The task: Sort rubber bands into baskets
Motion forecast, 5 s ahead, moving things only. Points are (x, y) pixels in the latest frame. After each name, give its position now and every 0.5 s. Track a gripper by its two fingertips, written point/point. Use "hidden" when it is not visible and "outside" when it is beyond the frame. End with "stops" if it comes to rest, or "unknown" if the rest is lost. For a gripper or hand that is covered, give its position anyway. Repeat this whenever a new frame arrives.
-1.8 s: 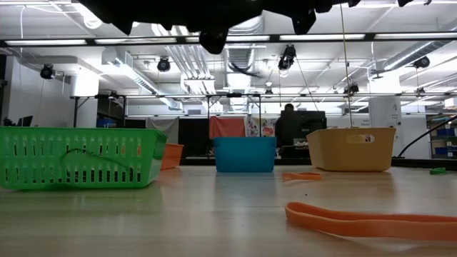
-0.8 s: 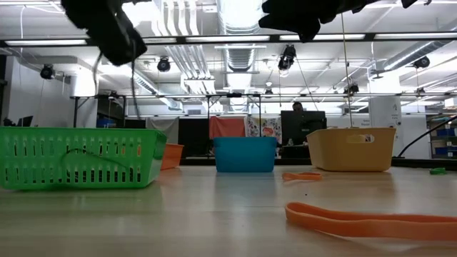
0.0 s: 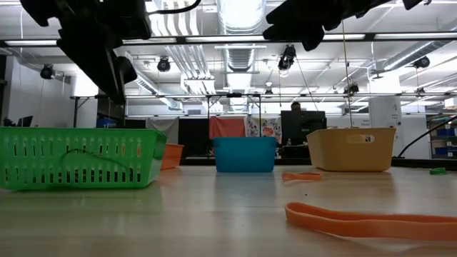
orange rubber band: (302, 176) (302, 176) (301, 172) (293, 152) (286, 131) (266, 101) (251, 82) (248, 77) (238, 88) (178, 110) hidden
robot's left gripper: (118, 102)/(113, 96) (142, 80)/(137, 76) (169, 31)/(166, 25) (175, 45)/(171, 39) (180, 50)/(177, 46) (203, 51)/(201, 46) (233, 65)/(232, 63) (241, 75)/(240, 74) (239, 75)/(239, 75) (182, 97)/(182, 97) (154, 126)/(154, 126)
robot's right gripper: (267, 21)/(265, 34) (273, 69)/(272, 77) (307, 153)/(300, 149) (315, 184)/(309, 178) (302, 165)/(302, 165) (268, 91)/(268, 91) (255, 68)/(255, 69) (251, 64)/(251, 64) (250, 66)/(250, 68) (254, 61)/(257, 65) (255, 64)/(257, 68)

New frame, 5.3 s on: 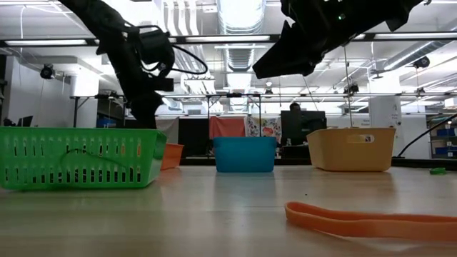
robot's left gripper: (154, 134)/(154, 134) (154, 133)/(156, 135) (163, 110)/(164, 111) (181, 55)/(181, 53) (180, 59)/(180, 58) stops
robot's right gripper: (255, 68)/(258, 73) (256, 71)/(260, 76) (280, 89)/(284, 97) (422, 128)/(429, 126) (438, 137)/(440, 135) (430, 151)/(430, 151) (435, 160)/(436, 160) (439, 172)/(440, 172) (402, 158)/(402, 158) (426, 152)/(428, 151) (429, 180)/(443, 172)

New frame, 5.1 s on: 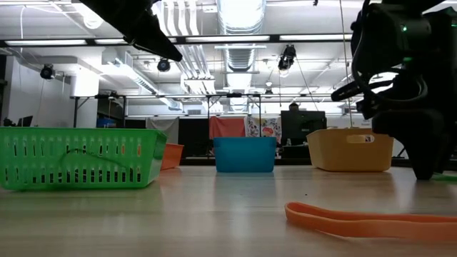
green rubber band: (439, 176) (414, 159) (360, 121) (322, 103) hidden hidden hidden hidden hidden hidden hidden
robot's left gripper: (180, 59)/(181, 58) (181, 58)/(182, 56) (183, 56)/(183, 54) (182, 56)/(183, 54) (181, 58)/(183, 55) (110, 76)/(111, 72) (32, 106)/(27, 103) (19, 146)/(3, 149) (22, 177)/(9, 185) (17, 184)/(16, 185) (21, 155)/(21, 155)
robot's right gripper: (433, 185)/(445, 177) (435, 182)/(435, 182) (329, 98)/(329, 98) (324, 103)/(325, 103) (321, 105)/(328, 103) (311, 98)/(317, 97) (306, 96)/(313, 96) (304, 99)/(312, 99) (305, 101)/(313, 101) (306, 106)/(314, 106) (307, 107)/(315, 106)

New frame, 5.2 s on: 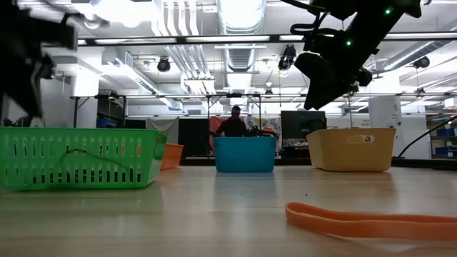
black rubber band: (30, 133) (53, 101) (77, 69) (90, 86) (94, 133) hidden hidden hidden hidden hidden hidden
orange rubber band: (374, 223) (374, 223) (374, 223) (374, 223) (374, 223) (374, 223) (374, 223) (374, 223) (374, 223) (374, 223) (329, 159)
robot's left gripper: (32, 125)/(32, 125) (74, 53)/(74, 53) outside (102, 36)/(102, 36) (96, 108)/(96, 108) (106, 113)/(104, 113) (134, 99)/(123, 102) (169, 40)/(157, 39) (160, 47)/(148, 47) (170, 34)/(157, 37) (153, 25)/(130, 22)
robot's right gripper: (307, 107)/(315, 107) (308, 108)/(315, 107) (308, 108)/(315, 107) (308, 108)/(315, 107) (308, 108)/(316, 107) (308, 108)/(316, 108) (304, 95)/(306, 98) (311, 85)/(302, 96) (415, 109)/(364, 122) outside/(412, 229) (384, 198)/(384, 197)

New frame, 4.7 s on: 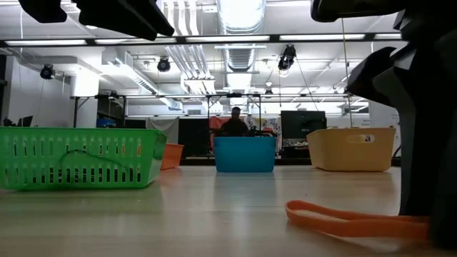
orange rubber band: (373, 223) (307, 126) (245, 62) (214, 65) (206, 61) (202, 50) (201, 53) (177, 55) (152, 88) (151, 112) hidden
robot's left gripper: (171, 34)/(157, 37) (147, 23)/(122, 15) (181, 1)/outside (214, 48)/(213, 42) (219, 65)/(220, 59) (216, 73)/(219, 72) (215, 74)/(215, 74) (187, 72)/(187, 72) (149, 94)/(149, 94) (152, 126)/(152, 126) (151, 143)/(151, 143)
robot's right gripper: (451, 256)/(420, 237) (350, 134)/(350, 134) (265, 56)/(265, 56) (236, 66)/(236, 66) (227, 59)/(227, 59) (222, 48)/(222, 48) (222, 51)/(220, 48) (226, 29)/(225, 24) (251, 48)/(251, 44) (267, 63)/(267, 59) (273, 69)/(273, 65)

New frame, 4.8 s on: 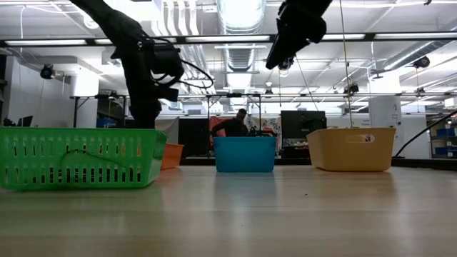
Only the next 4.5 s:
robot's left gripper: (152, 140)/(152, 140) (153, 142)/(153, 142) (153, 140)/(153, 142) (157, 120)/(159, 121) (175, 64)/(177, 64) (171, 39)/(172, 37) (166, 31)/(164, 27) (168, 40)/(166, 38) (168, 40)/(167, 38) (185, 15)/(184, 10)
robot's right gripper: (270, 66)/(270, 62) (275, 63)/(275, 59) (275, 62)/(276, 59) (282, 67)/(283, 66) (367, 67)/(364, 78) outside outside outside outside (439, 113)/(439, 113)

